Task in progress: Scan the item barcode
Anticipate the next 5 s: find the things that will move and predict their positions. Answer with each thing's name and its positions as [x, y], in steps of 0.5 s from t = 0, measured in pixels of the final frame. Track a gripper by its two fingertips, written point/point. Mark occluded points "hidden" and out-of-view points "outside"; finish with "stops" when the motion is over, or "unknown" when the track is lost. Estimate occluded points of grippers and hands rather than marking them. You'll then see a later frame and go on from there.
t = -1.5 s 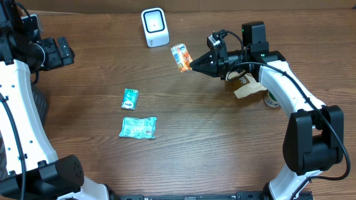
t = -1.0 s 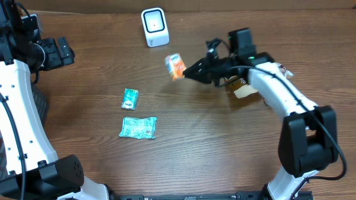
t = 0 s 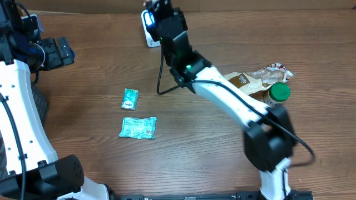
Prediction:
orange tissue pack: hidden hidden [157, 17] [151, 19] [141, 24] [129, 37] [168, 69] [212, 85] [239, 95] stops
beige and brown snack pouch: [258, 79] [258, 79] [258, 79] [258, 79] [258, 79] [258, 79] [258, 79] [258, 80] [257, 74] stops
robot's right gripper: [162, 6]/[162, 6] [163, 32]/[163, 32] [162, 25]/[162, 25] [172, 20]/[172, 20] [153, 30]/[153, 30] [144, 44]/[144, 44] [182, 79]/[183, 79] [227, 91]/[227, 91] [241, 93]/[252, 97] [217, 73]/[230, 77] [158, 73]/[169, 75]

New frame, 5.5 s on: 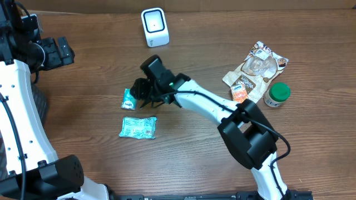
small teal tissue pack: [130, 99] [130, 99] [129, 102] [132, 103] [159, 95] [169, 94] [169, 94] [167, 93] [177, 62] [187, 54] [184, 75]
robot's right gripper: [133, 93]/[143, 94] [132, 101]/[141, 102] [132, 106]/[138, 107] [137, 106]/[137, 106] [168, 96]/[169, 96] [174, 95]/[180, 94] [171, 102]/[178, 103] [172, 102]/[172, 102] [184, 72]/[184, 72] [192, 66]/[192, 66] [189, 79]/[189, 79]

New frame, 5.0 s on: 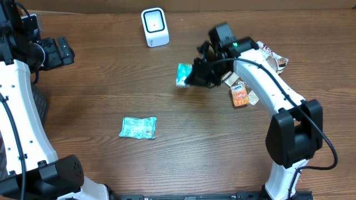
small teal tissue pack: [184, 75] hidden [158, 8] [156, 12] [155, 17] [171, 29] [233, 77] hidden hidden [260, 96] [260, 96]
robot's right gripper: [189, 79]/[189, 79] outside [166, 14]/[166, 14] [166, 22]/[166, 22] [159, 27]/[160, 27] [187, 45]/[187, 45] [252, 85]/[252, 85] [246, 80]/[267, 86] [180, 84]/[199, 84] [137, 117]/[147, 115] [140, 135]/[148, 135]

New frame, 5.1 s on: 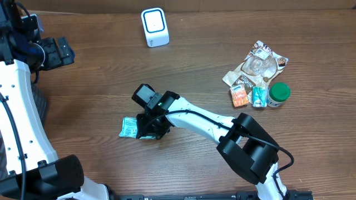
light teal wipes packet: [138, 128] [139, 128] [139, 128] [139, 128] [139, 125] [140, 121] [141, 122] stops
robot's right gripper: [140, 135]/[148, 135] [154, 131]/[163, 132] [152, 104]/[160, 104] [125, 129]/[134, 128] [128, 143]/[138, 141] [154, 125]/[164, 126] [151, 114]/[164, 112] [150, 135]/[152, 135] [153, 134]/[154, 134] [148, 101]/[163, 97] [141, 117]/[154, 112]

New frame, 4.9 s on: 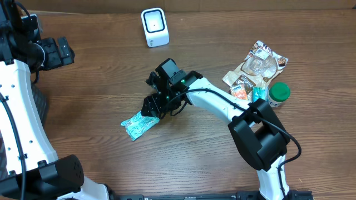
light teal wipes packet: [140, 123] [138, 124] [145, 113] [161, 84] [178, 55] [181, 54] [162, 6] [166, 3] [164, 8] hidden hidden
robot's right gripper: [143, 115]/[157, 110] [145, 122]/[148, 121] [155, 108]/[155, 108] [186, 58]/[186, 58] [192, 56]/[192, 56] [192, 56]/[192, 56] [177, 10]/[177, 10] [171, 2]/[171, 2] [168, 10]/[168, 10] [169, 10]/[169, 10] [257, 41]/[257, 41]

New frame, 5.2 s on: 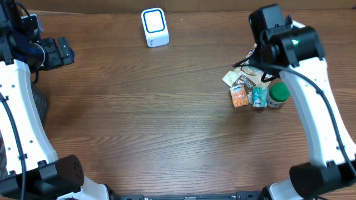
orange tissue pack: [239, 95] [234, 95] [231, 97] stops
light teal wipes packet: hidden [256, 104] [257, 126] stops
robot's left gripper: [36, 65]/[69, 55] [36, 65]/[69, 55] [36, 65]/[69, 55] [36, 65]/[69, 55] [36, 65]/[69, 55] [36, 65]/[69, 55] [36, 65]/[69, 55] [36, 65]/[69, 55] [36, 65]/[69, 55] [36, 65]/[69, 55] [40, 68]/[76, 60]
robot's right gripper: [271, 66]/[271, 66] [257, 89]/[269, 96] [257, 84]/[276, 93] [267, 63]/[304, 76] [322, 95]/outside [300, 91]/[338, 98] [264, 104]/[293, 105] [250, 113]/[276, 112] [247, 114]/[273, 111] stops

